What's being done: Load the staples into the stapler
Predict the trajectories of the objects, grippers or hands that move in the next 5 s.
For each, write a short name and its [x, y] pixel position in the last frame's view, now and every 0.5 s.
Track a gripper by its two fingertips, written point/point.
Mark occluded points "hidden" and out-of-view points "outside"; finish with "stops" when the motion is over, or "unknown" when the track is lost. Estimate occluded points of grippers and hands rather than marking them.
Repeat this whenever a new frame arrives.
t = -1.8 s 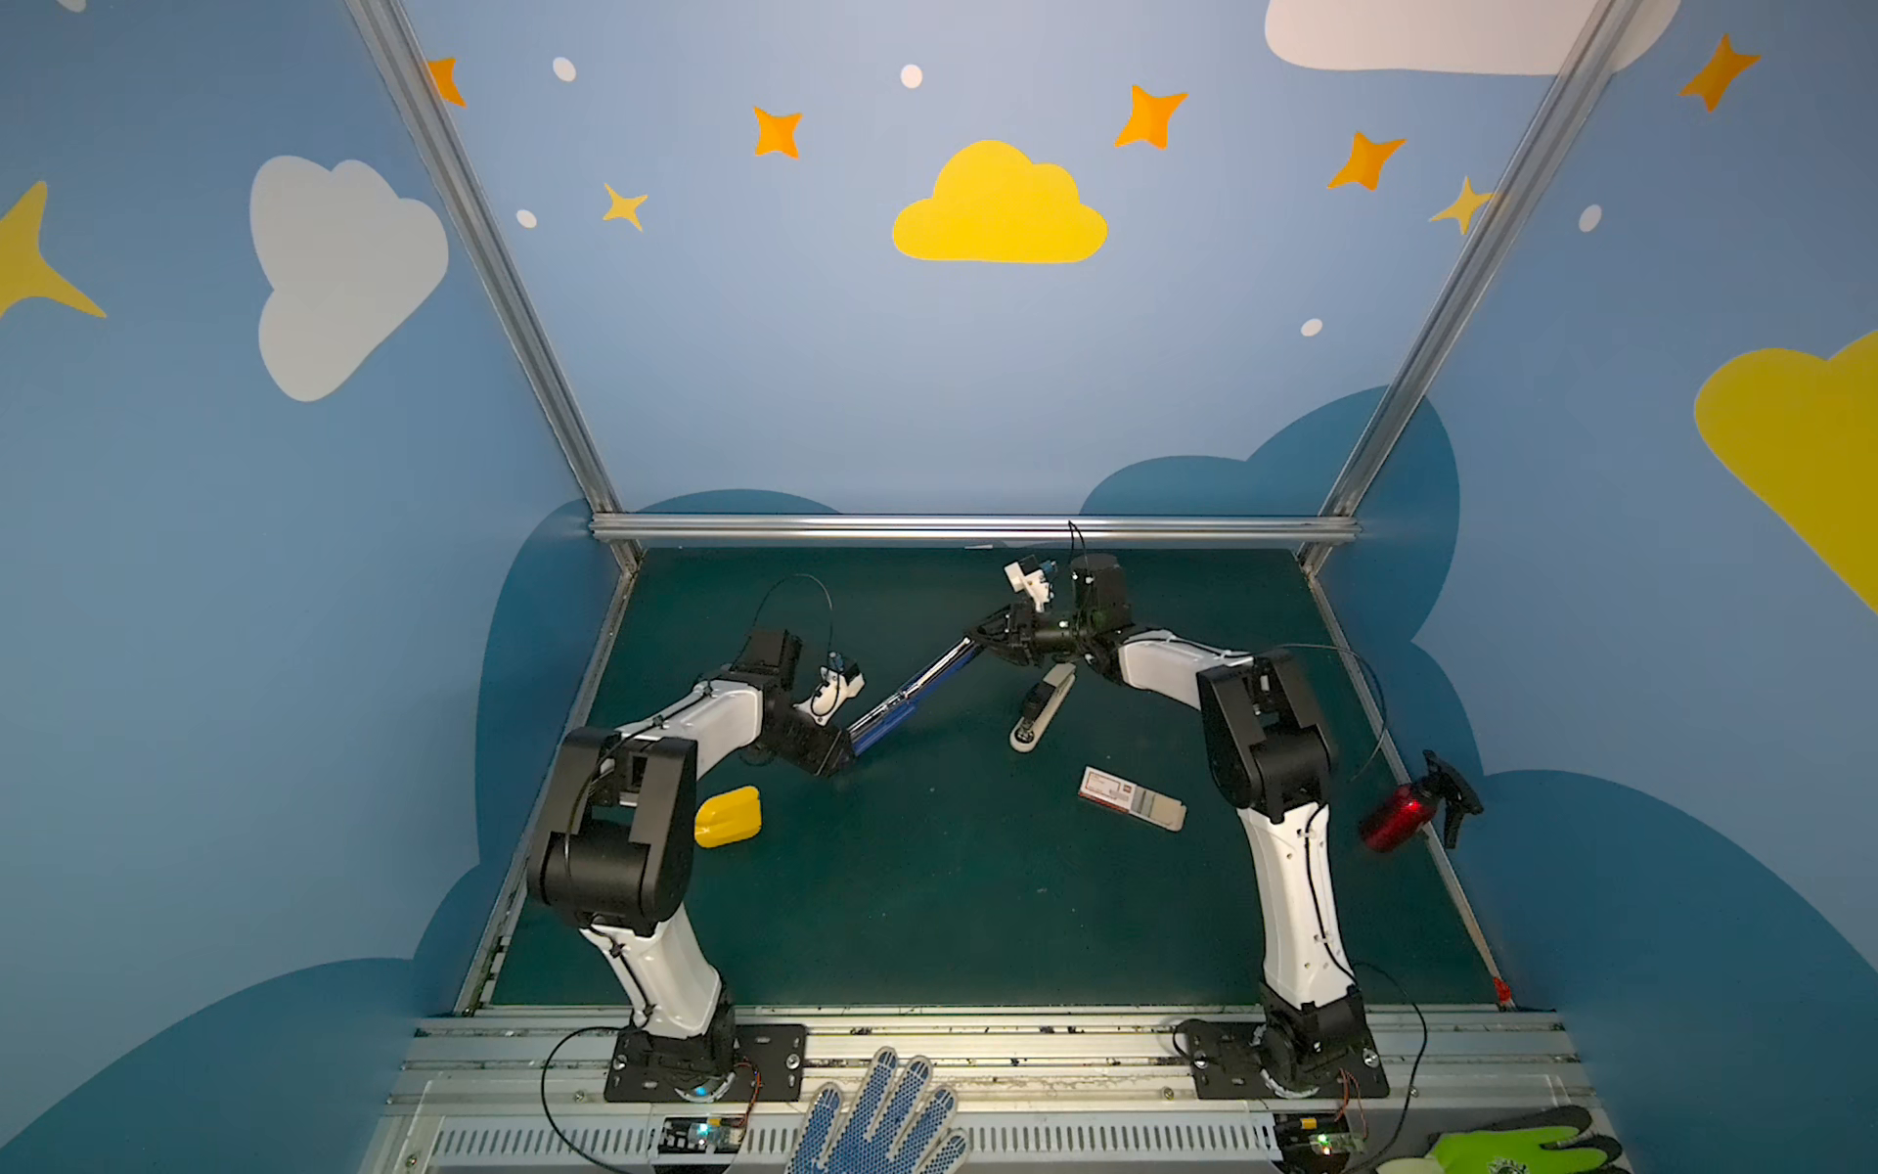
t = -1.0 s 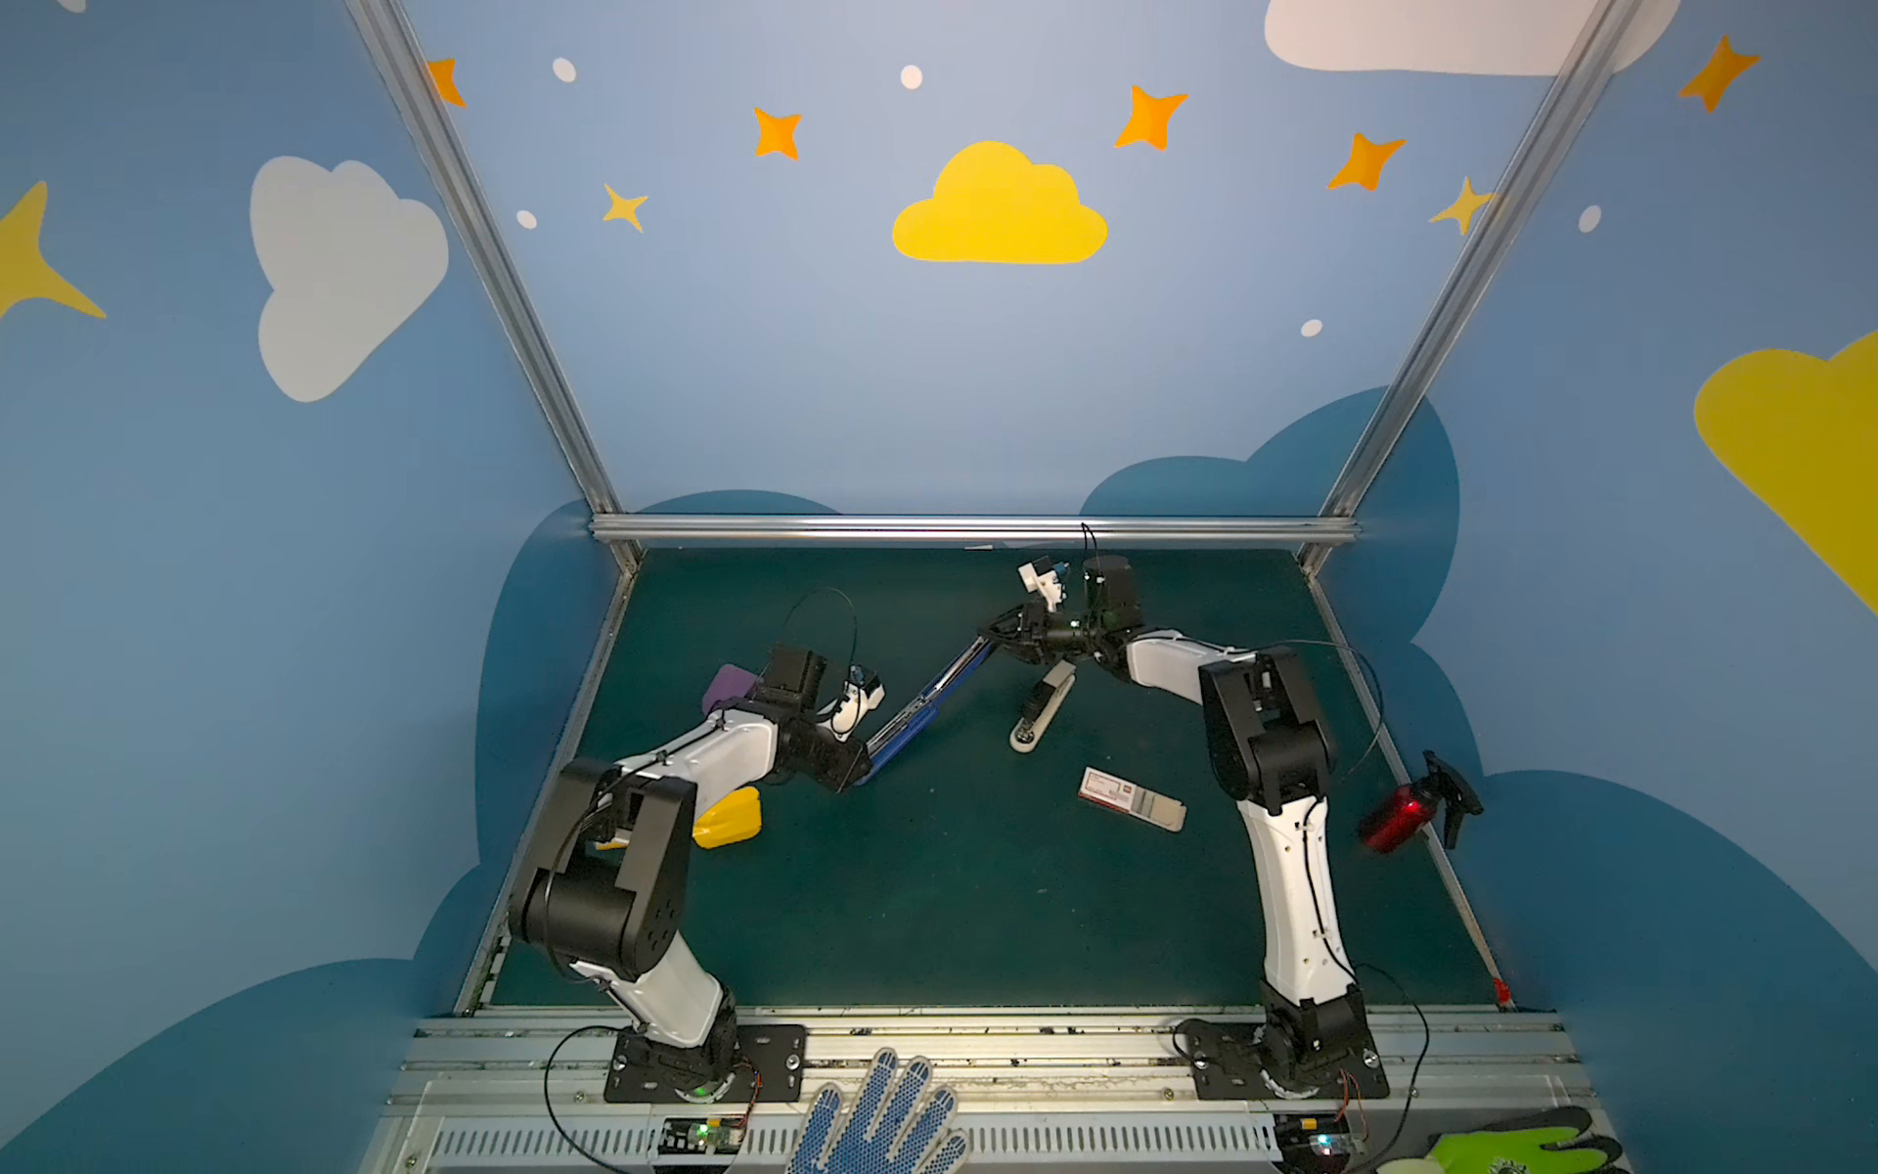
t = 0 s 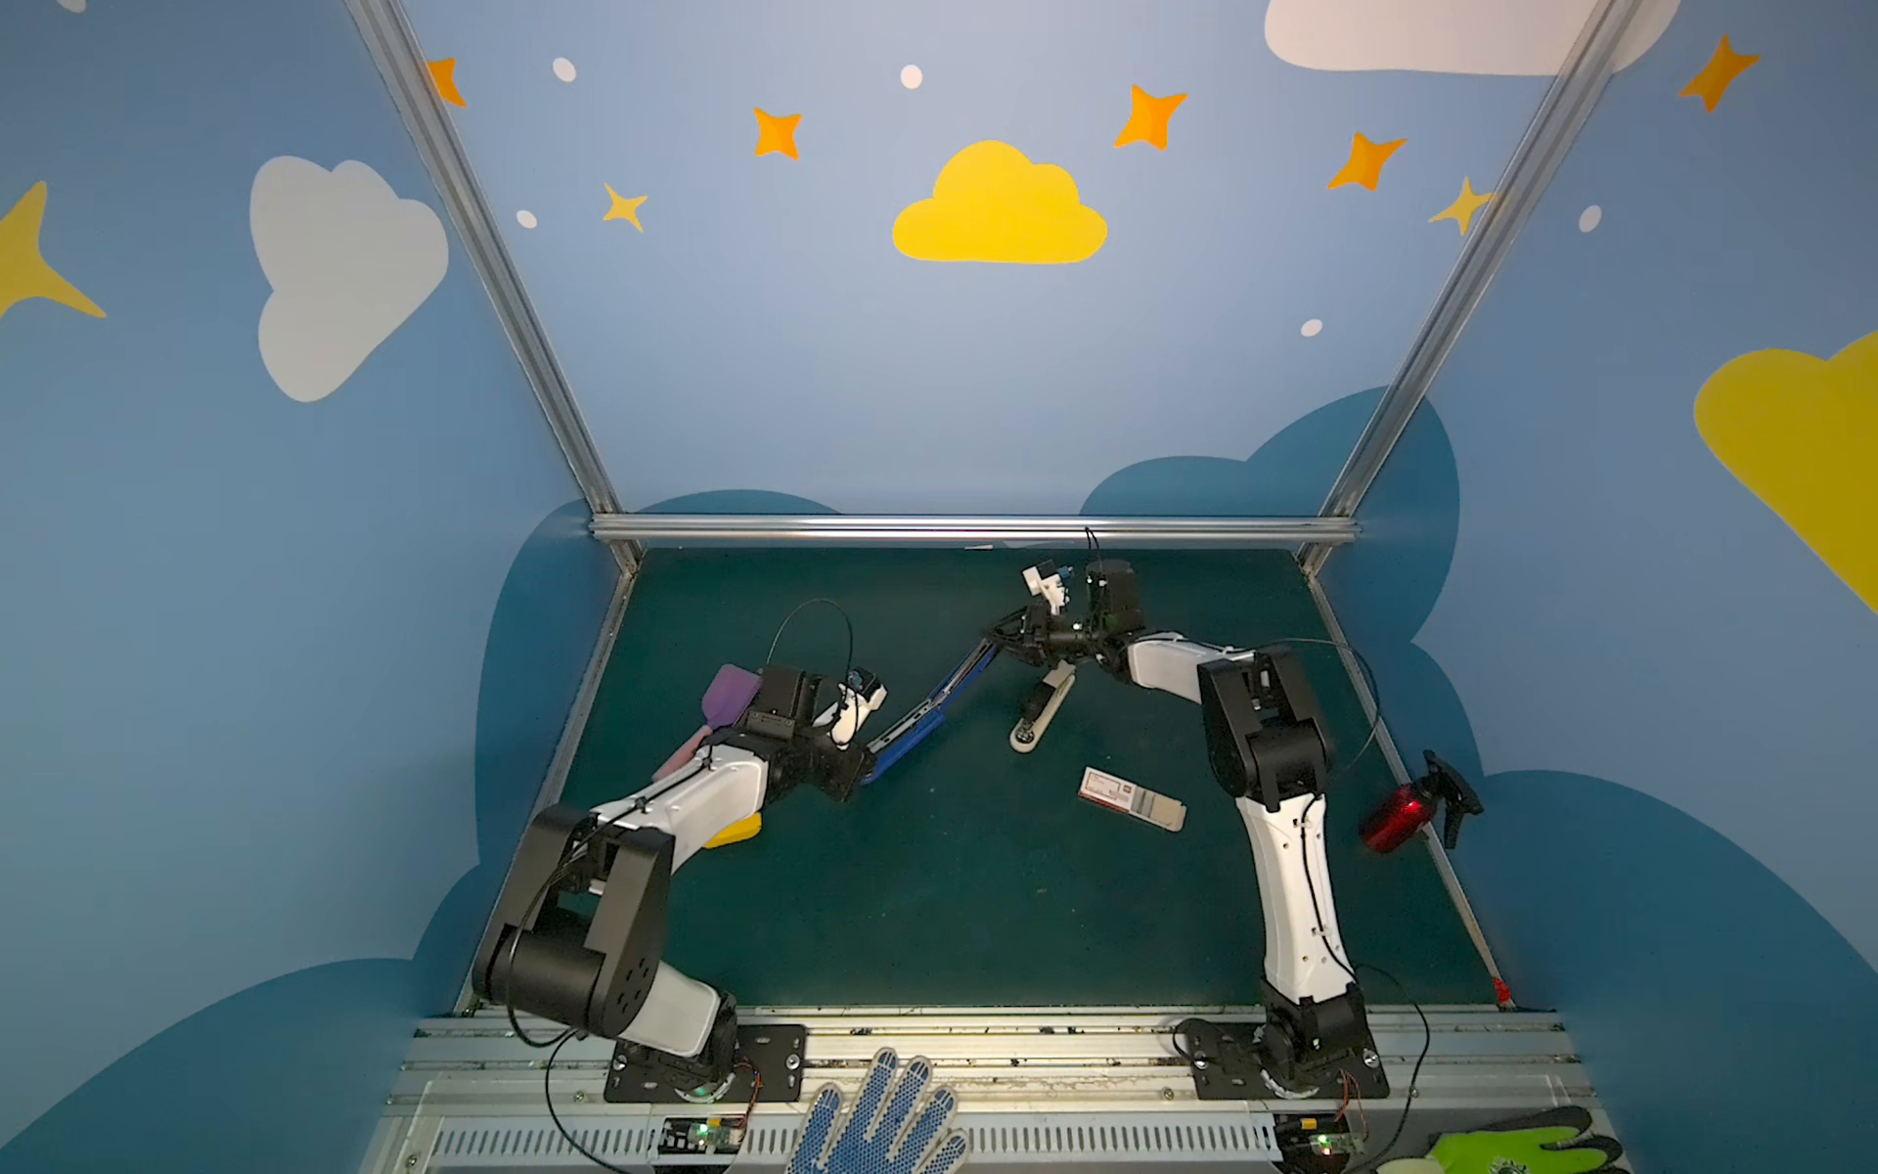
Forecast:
left gripper: [872, 775]/[860, 754] [873, 775]/[861, 754] [874, 775]/[862, 754] [874, 775]/[863, 754] [874, 775]/[863, 754] [874, 774]/[863, 753] [874, 770]/[863, 750] [874, 769]/[863, 748] [878, 764]/[864, 745] [896, 748]/[878, 734] [923, 740]/[900, 730]
right gripper: [986, 631]/[998, 649] [968, 632]/[980, 651] [950, 633]/[962, 653] [928, 639]/[941, 660] [905, 647]/[920, 670] [897, 651]/[912, 674] [895, 649]/[910, 672] [890, 664]/[904, 688] [907, 680]/[922, 699] [962, 677]/[977, 691] [1007, 677]/[1025, 694]

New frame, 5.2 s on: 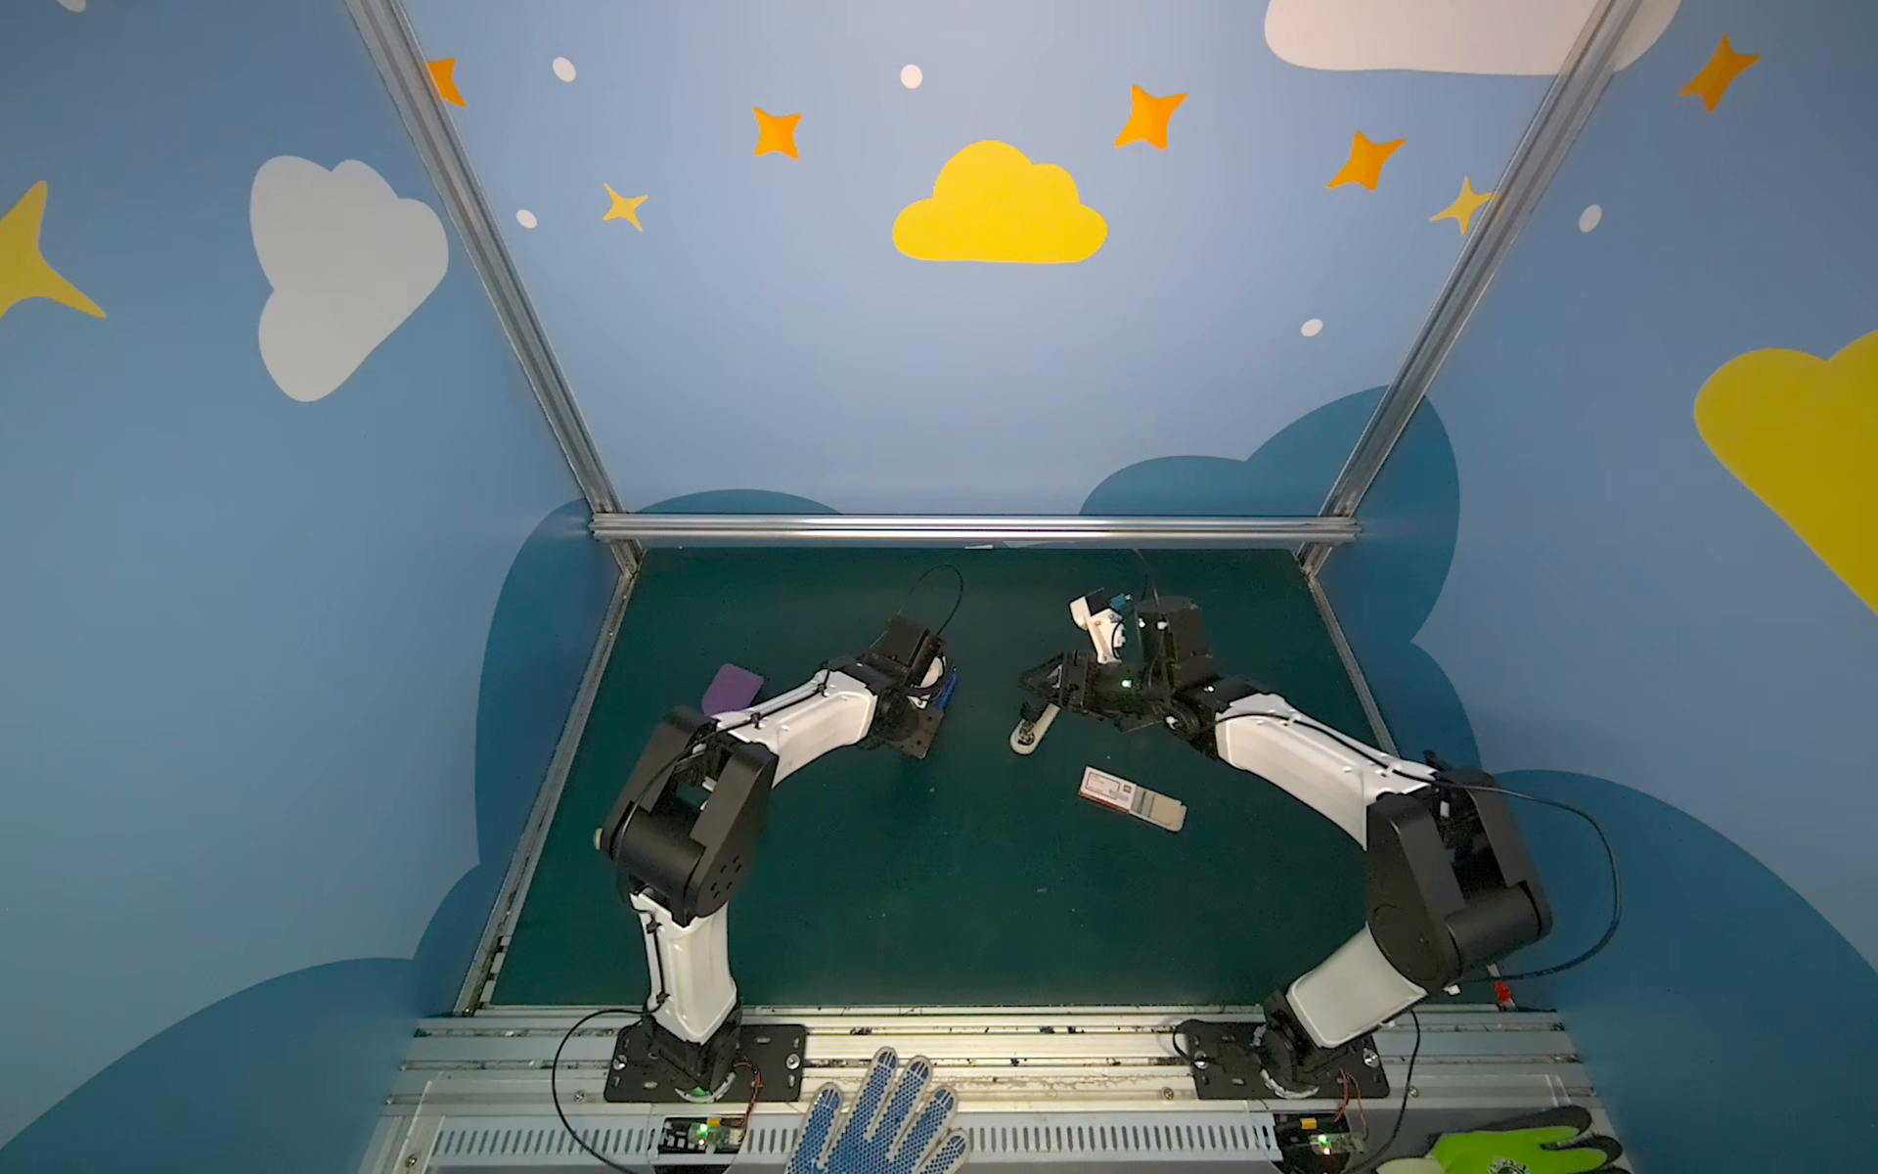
left gripper: [933, 740]/[910, 731] [933, 765]/[906, 759] [943, 726]/[913, 720] [946, 726]/[915, 720] [959, 716]/[932, 710] [999, 713]/[970, 706] [1040, 711]/[1009, 703] [1054, 714]/[1024, 705] [1047, 719]/[1021, 710] [1030, 718]/[1004, 710] [1013, 717]/[987, 710]
right gripper: [1018, 681]/[1039, 699] [1037, 686]/[1055, 706] [1043, 693]/[1061, 713] [1050, 694]/[1068, 714] [1070, 703]/[1088, 724] [1108, 723]/[1126, 749] [1147, 743]/[1164, 774] stops

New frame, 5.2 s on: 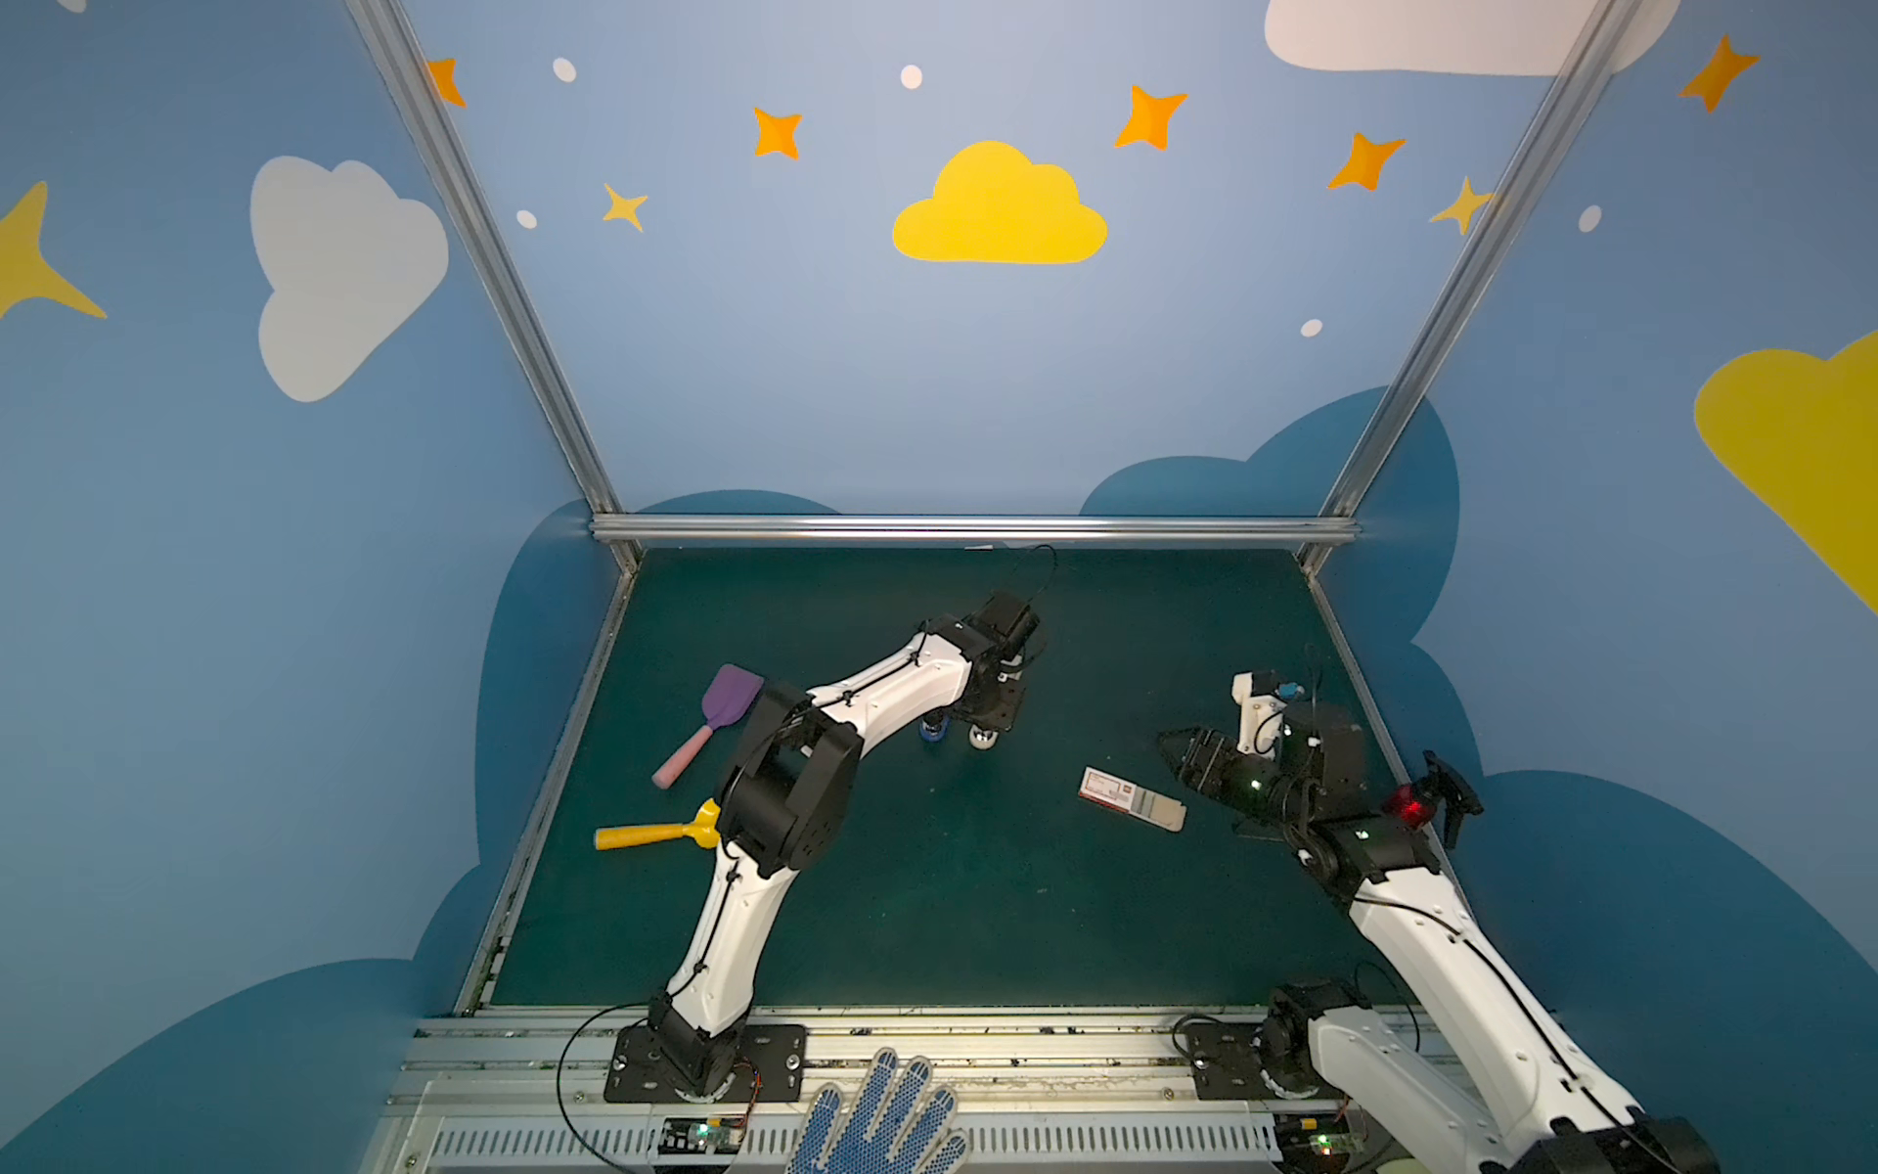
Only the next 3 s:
left gripper: [1006, 716]/[980, 710] [1008, 715]/[980, 709] [1009, 713]/[980, 707] [1018, 722]/[977, 713] [995, 713]/[992, 678] [867, 745]/[869, 700] [767, 751]/[683, 744]
right gripper: [1156, 740]/[1177, 772] [1158, 737]/[1178, 772] [1162, 737]/[1180, 772] [1162, 737]/[1180, 772] [1138, 734]/[1156, 766] [1147, 704]/[1153, 740] [1188, 734]/[1257, 745]

